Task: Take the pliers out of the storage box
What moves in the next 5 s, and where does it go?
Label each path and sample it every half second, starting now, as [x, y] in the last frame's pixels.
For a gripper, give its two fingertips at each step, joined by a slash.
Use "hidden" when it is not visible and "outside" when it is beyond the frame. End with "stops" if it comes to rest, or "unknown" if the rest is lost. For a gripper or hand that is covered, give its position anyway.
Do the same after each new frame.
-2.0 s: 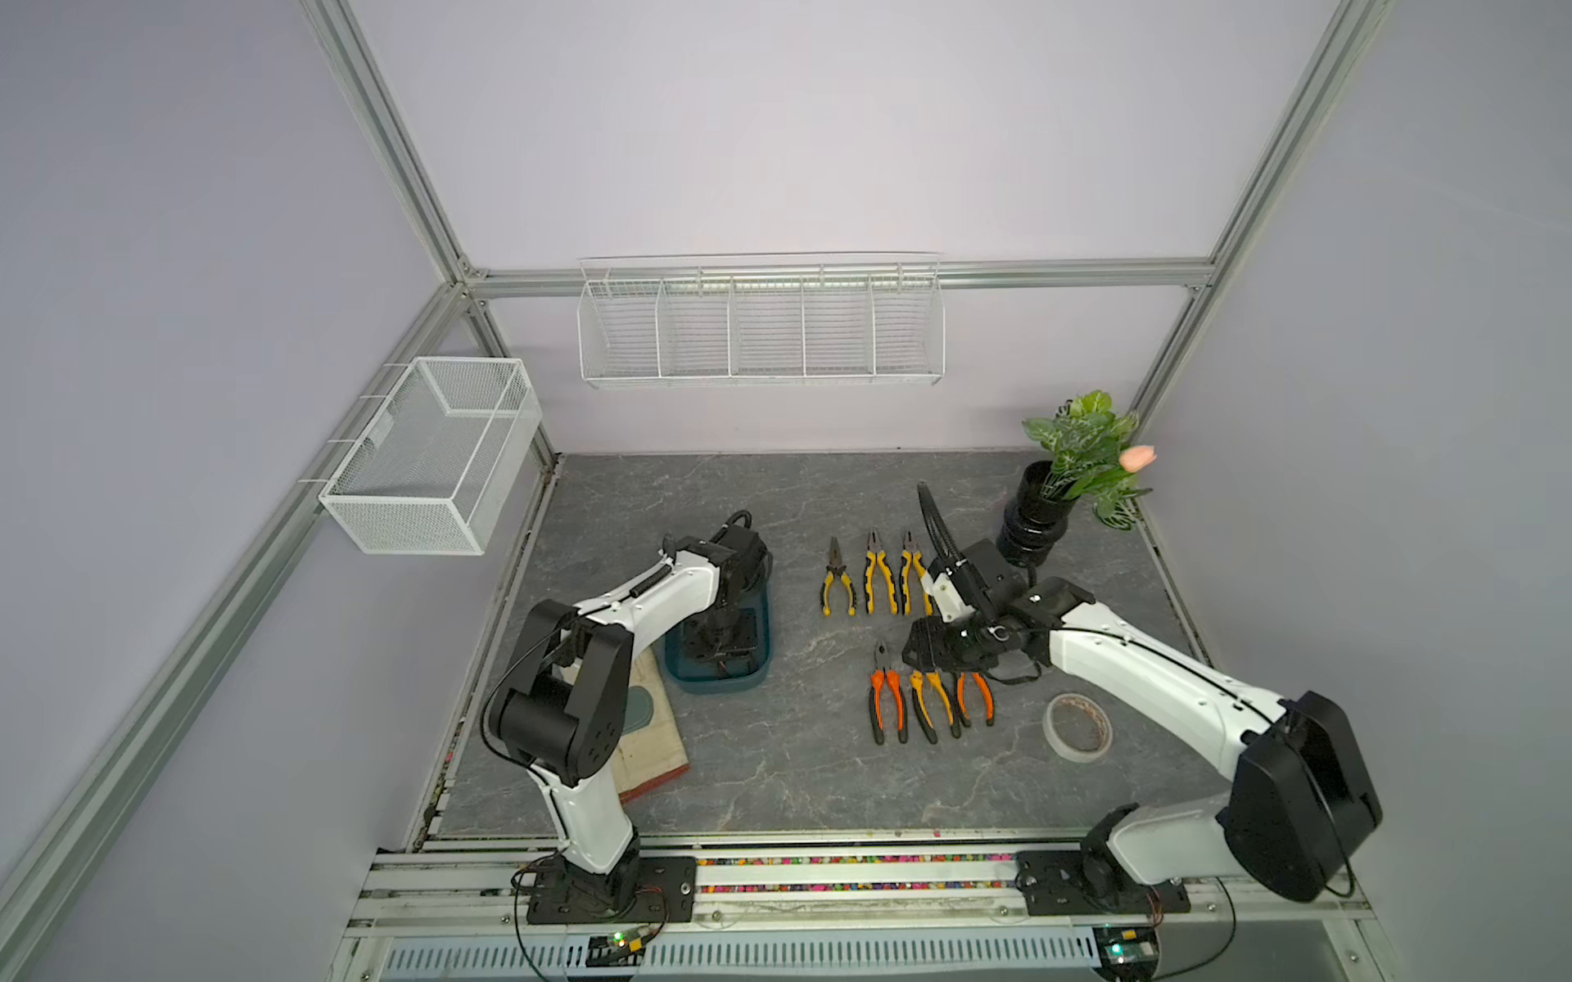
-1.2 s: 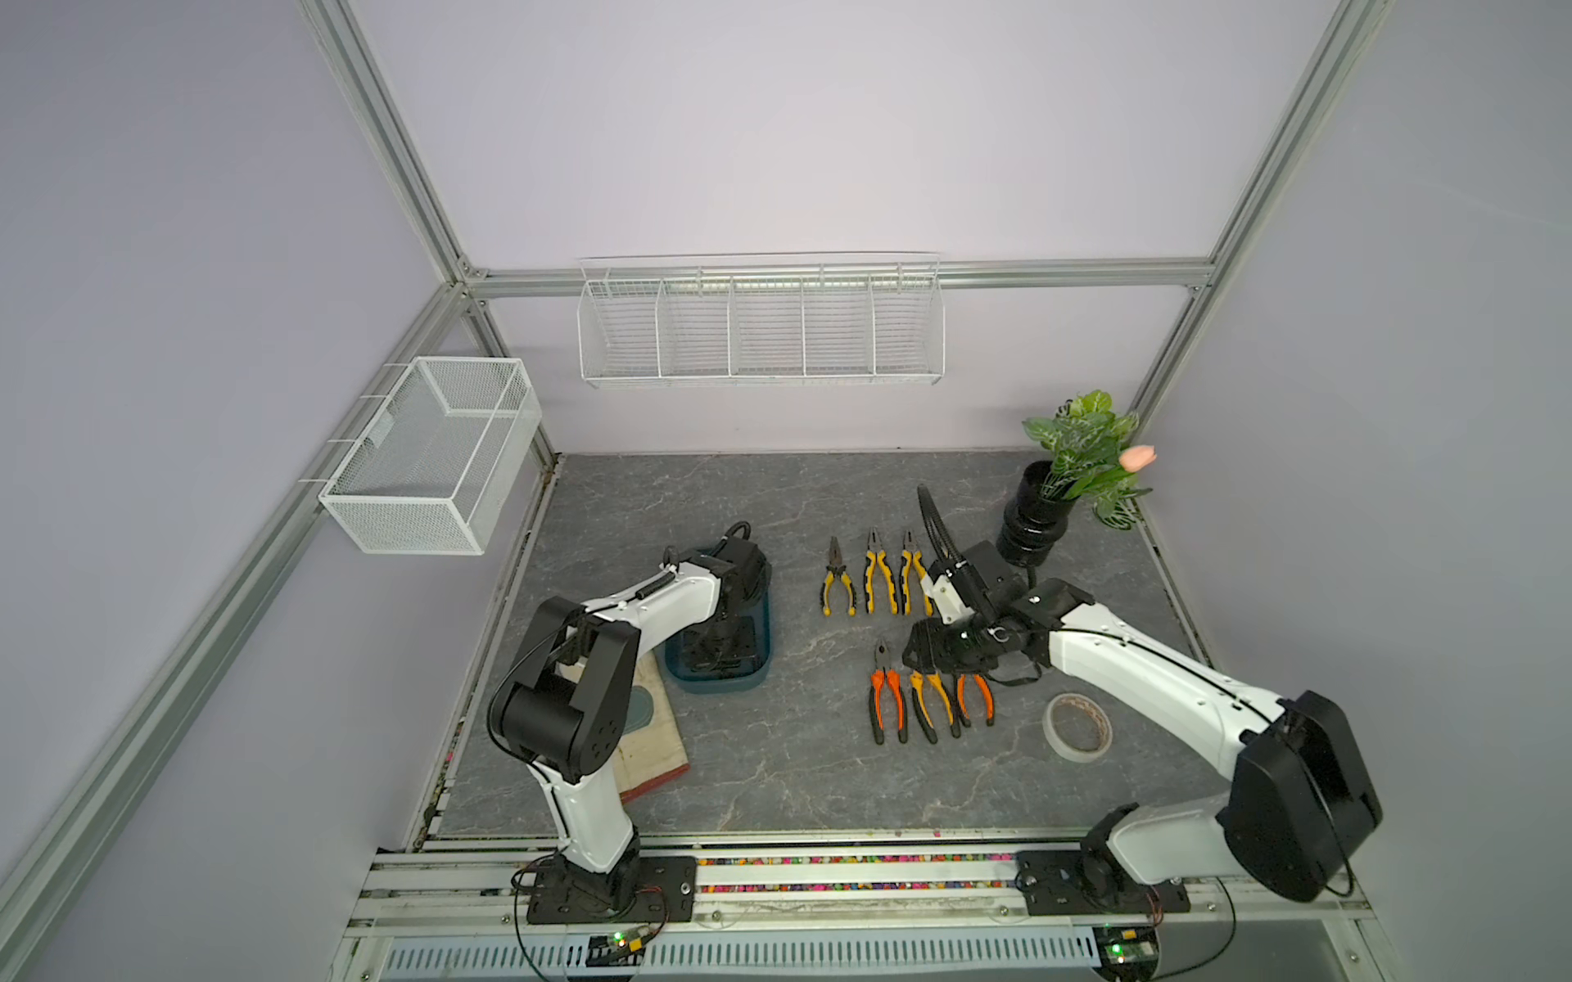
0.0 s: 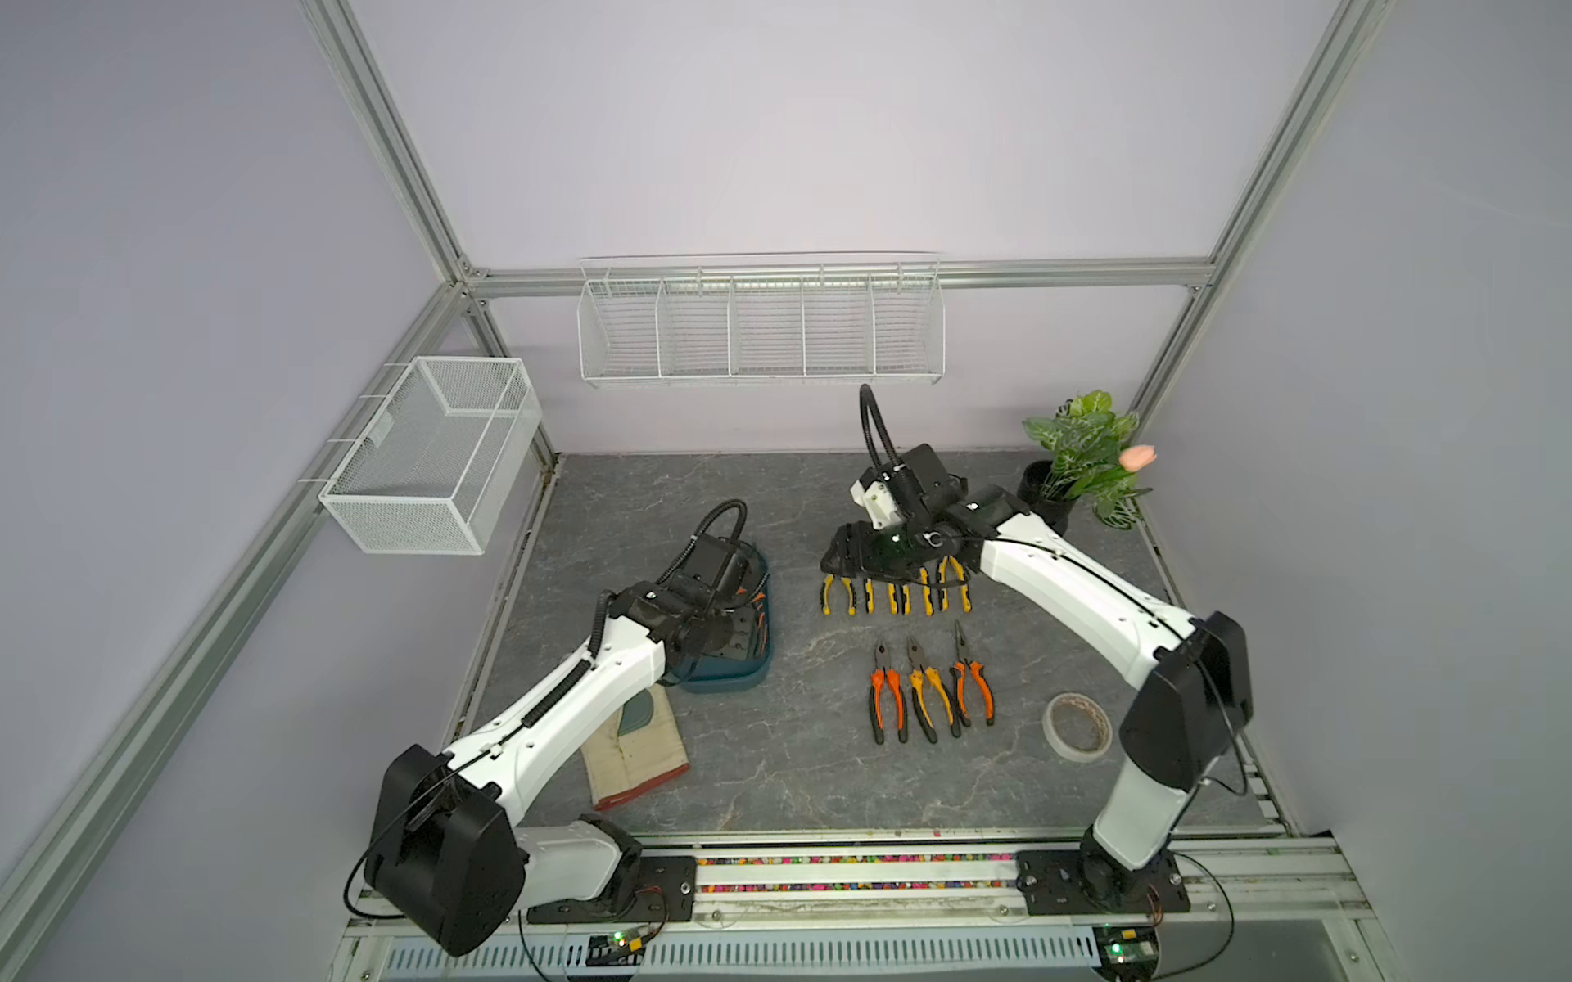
long-nose pliers with orange and black handles: [749, 624] [769, 621] [771, 616] [777, 618] [784, 624] [809, 646] [844, 690] stops
right gripper: [825, 567]/[838, 543] [783, 560]/[791, 538] [771, 567]/[779, 550] [774, 583]/[782, 574] [782, 591]/[789, 584] [808, 614]/[815, 610] [839, 658]/[849, 656] stops

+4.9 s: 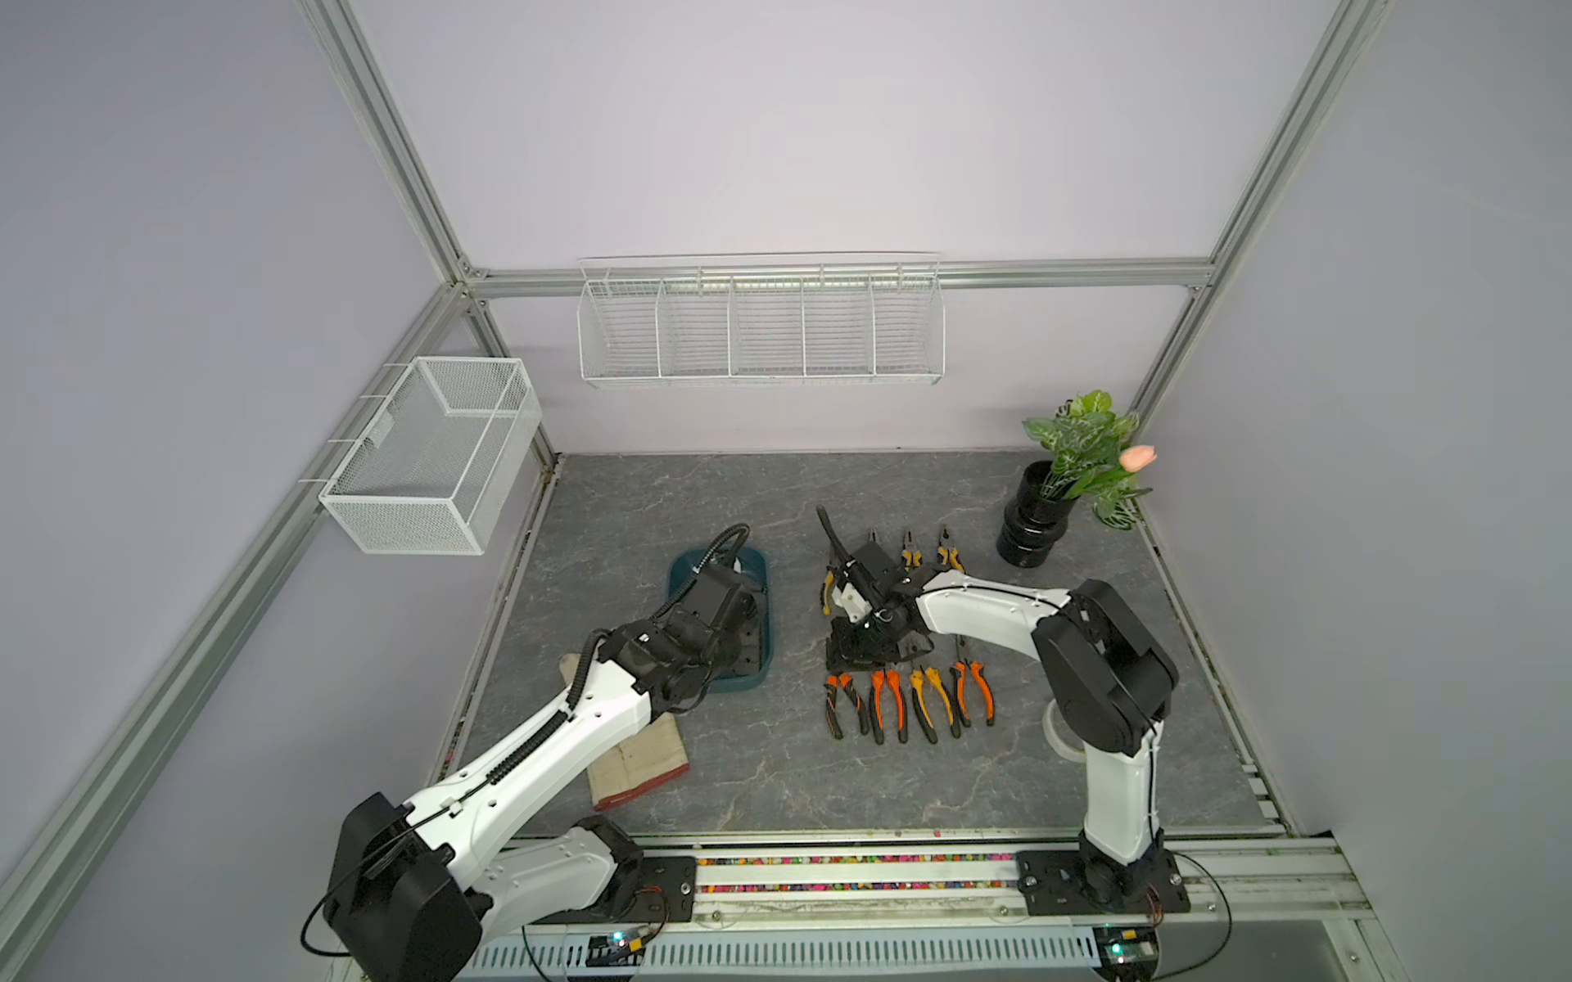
left gripper: [744, 658]/[754, 631] [744, 658]/[754, 631] [744, 660]/[754, 633] [741, 664]/[747, 632] [715, 652]/[709, 619] [697, 652]/[683, 621] [692, 674]/[683, 651] [690, 688]/[683, 670] [681, 685]/[676, 666] [677, 665]/[674, 646] [676, 639]/[674, 618]
right gripper: [830, 663]/[845, 660] [836, 663]/[852, 659] [842, 642]/[856, 627] [915, 637]/[918, 610] [1016, 664]/[1022, 629] [1034, 679]/[1041, 643] [1034, 666]/[1040, 633] [1030, 653]/[1036, 621] [1021, 644]/[1027, 610] [1018, 633]/[1023, 601] [1018, 630]/[1023, 597]

